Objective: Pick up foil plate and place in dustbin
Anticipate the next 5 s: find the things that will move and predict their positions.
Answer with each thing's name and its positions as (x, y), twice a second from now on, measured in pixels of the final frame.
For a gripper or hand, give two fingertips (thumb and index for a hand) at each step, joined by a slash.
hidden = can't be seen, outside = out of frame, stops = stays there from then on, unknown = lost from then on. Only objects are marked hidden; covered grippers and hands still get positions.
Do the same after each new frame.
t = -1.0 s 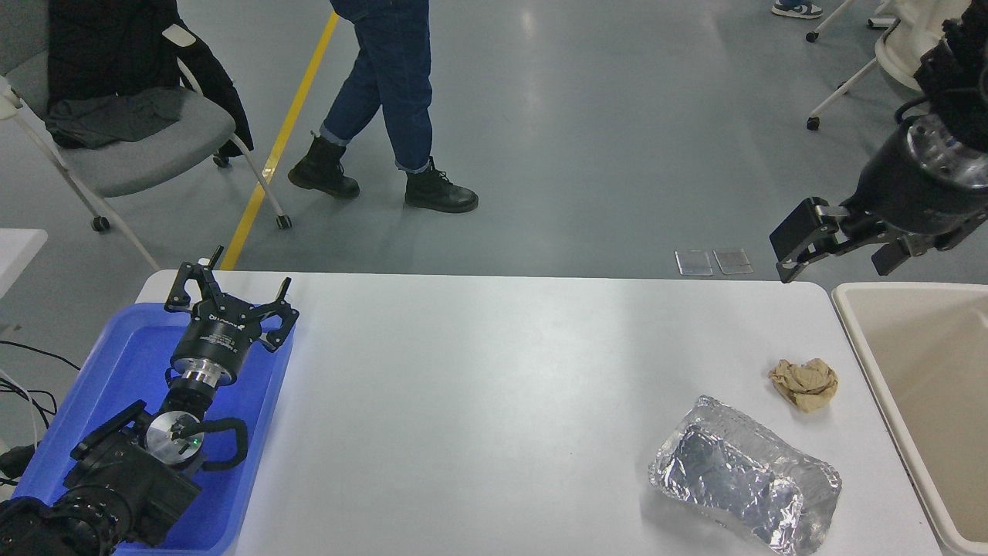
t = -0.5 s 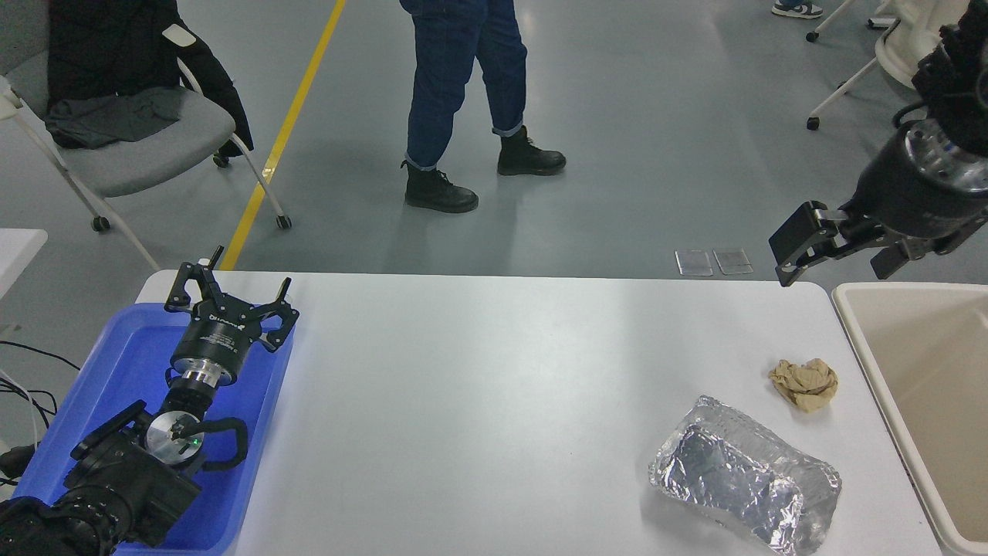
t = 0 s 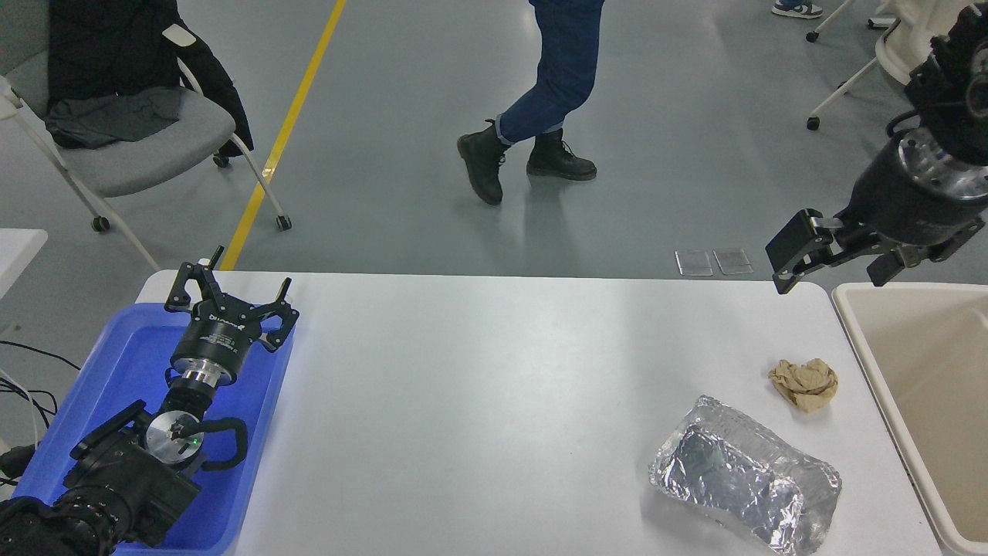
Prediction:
crumpled foil plate: (746, 476) (746, 476) (746, 476) (746, 476) (746, 476) (746, 476) (746, 476) (741, 478) (737, 428) (723, 336) (701, 242)
human hand on the left: outside (650, 6)/(639, 12) (708, 63)/(698, 73) (807, 68)/(796, 78) (922, 87)/(877, 111) (926, 118)/(893, 131) (963, 122)/(931, 133) (957, 120)/(925, 131) (977, 62)/(950, 81) (986, 15)/(976, 34) outside
robot's right gripper: (784, 283)/(873, 276) (785, 306)/(872, 301) (792, 331)/(878, 331) (833, 402)/(903, 419) (845, 496)/(917, 528) (803, 530)/outside (810, 532)/(811, 533) (796, 552)/(796, 552) (810, 508)/(810, 508) (804, 359)/(804, 359) (783, 259)/(783, 259)

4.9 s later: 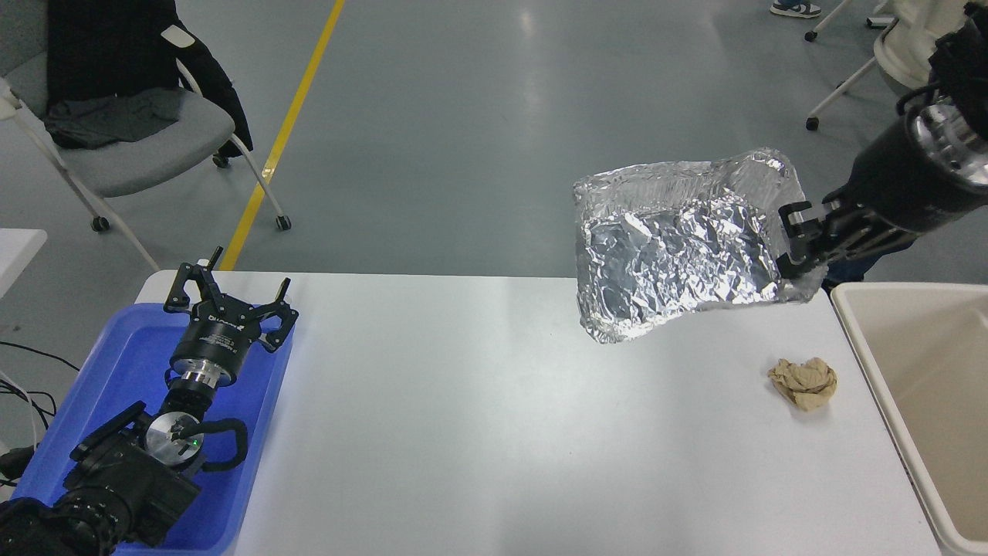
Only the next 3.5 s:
crumpled foil plate: (695, 244) (728, 233) (937, 233) (986, 286) (986, 327) hidden hidden hidden
robot's right gripper: (786, 264)/(786, 264) (847, 258)/(847, 258) outside outside outside outside outside (923, 361)/outside

